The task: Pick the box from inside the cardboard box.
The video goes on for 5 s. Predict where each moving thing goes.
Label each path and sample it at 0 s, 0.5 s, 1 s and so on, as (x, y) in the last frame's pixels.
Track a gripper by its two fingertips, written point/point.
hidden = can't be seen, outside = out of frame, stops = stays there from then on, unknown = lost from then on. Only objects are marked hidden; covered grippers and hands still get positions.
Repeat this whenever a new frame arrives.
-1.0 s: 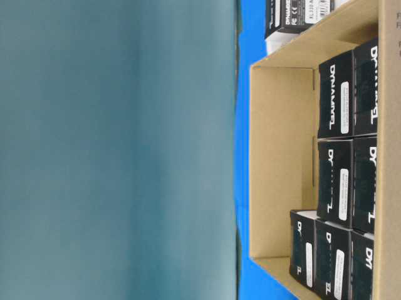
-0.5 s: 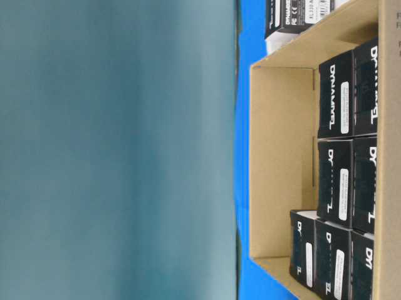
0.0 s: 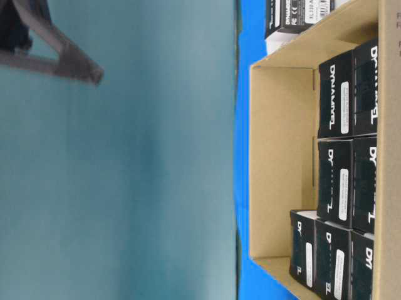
small black and white Dynamixel box: (315, 248) (315, 248) (315, 248) (315, 248) (315, 248) (315, 248) (314, 245) (312, 241) (310, 237) (306, 234) (304, 233)
black robot gripper: (101, 77)/(98, 73) (150, 165)/(148, 161) (207, 214)/(204, 210) (264, 233)/(258, 229) (292, 246)/(284, 242) (307, 256)/(297, 249) (315, 252)/(304, 244) (320, 244)/(310, 237) (323, 238)/(313, 232) (315, 239)/(306, 234) (318, 243)/(307, 234)

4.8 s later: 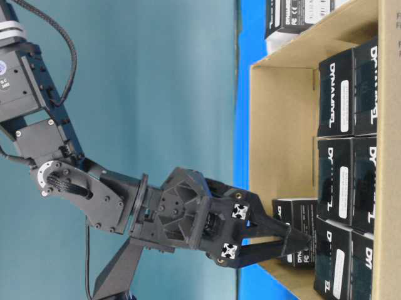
small black and white Dynamixel box: (303, 232) (305, 234) (305, 235) (246, 223) (187, 203) (197, 119) (208, 34) (251, 0) (308, 0) (319, 0) (318, 0)
black robot gripper: (311, 240)/(301, 234) (330, 246)/(315, 233) (331, 244)/(316, 233) (262, 230)/(253, 221) (194, 216)/(188, 210) outside outside outside outside outside outside

